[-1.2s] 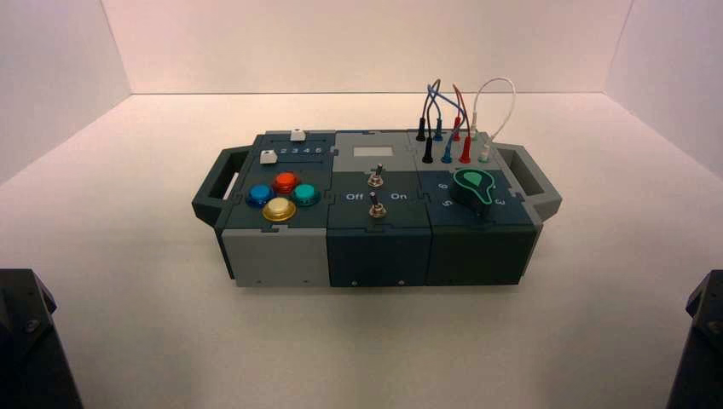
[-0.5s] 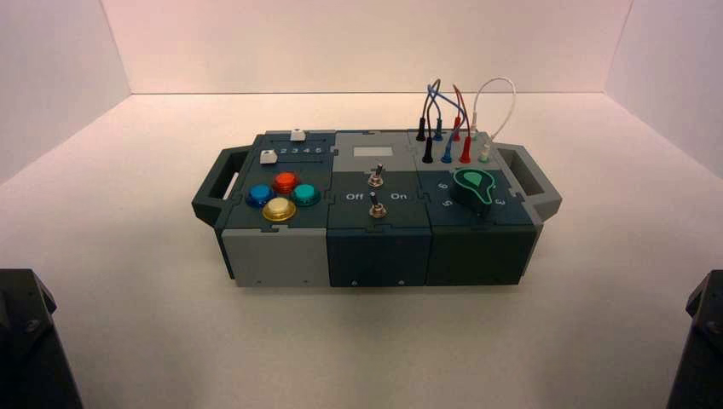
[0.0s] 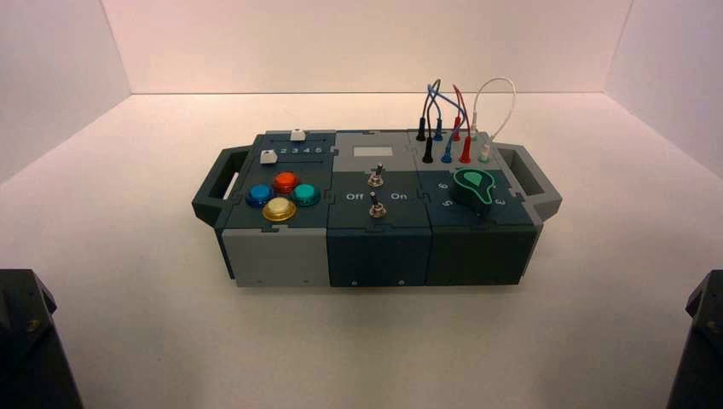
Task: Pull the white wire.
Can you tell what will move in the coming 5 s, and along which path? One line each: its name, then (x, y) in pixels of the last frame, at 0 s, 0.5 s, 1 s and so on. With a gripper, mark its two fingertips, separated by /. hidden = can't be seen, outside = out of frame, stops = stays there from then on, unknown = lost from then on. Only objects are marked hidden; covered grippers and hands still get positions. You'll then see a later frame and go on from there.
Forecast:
robot's left gripper: outside outside (368, 55)/(368, 55) (408, 77)/(408, 77) (460, 101)/(460, 101) (471, 110)/(471, 110) (471, 110)/(471, 110) (462, 119)/(462, 119) (463, 119)/(463, 119) (462, 125)/(462, 125) (460, 126)/(460, 126)
robot's right gripper: outside outside (633, 14)/(676, 21) (602, 39)/(646, 46) (544, 71)/(601, 79) (513, 99)/(567, 105) (500, 107)/(553, 112) (491, 116)/(543, 121) (481, 130)/(532, 134) (471, 138)/(521, 142) (486, 147)/(500, 148)

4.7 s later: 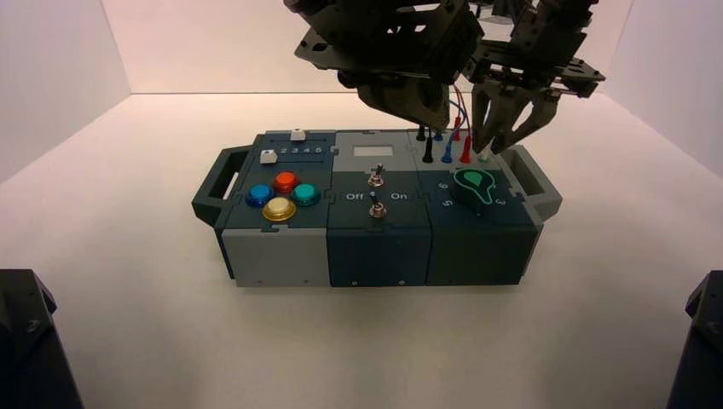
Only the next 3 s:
white wire: (490, 118) (487, 117) (488, 115) (488, 113) (492, 110) (497, 107) (500, 105)
robot's left gripper: (461, 125)/(461, 125) (461, 126)/(461, 126) (460, 129)/(460, 129) (459, 135)/(459, 135) (458, 133)/(458, 133) (451, 124)/(451, 124) (461, 100)/(461, 100)
robot's right gripper: (468, 141)/(518, 145) (486, 150)/(496, 150) (487, 145)/(497, 145) (490, 141)/(499, 142) (492, 111)/(501, 111) (517, 132)/(525, 132) (505, 129)/(548, 127)

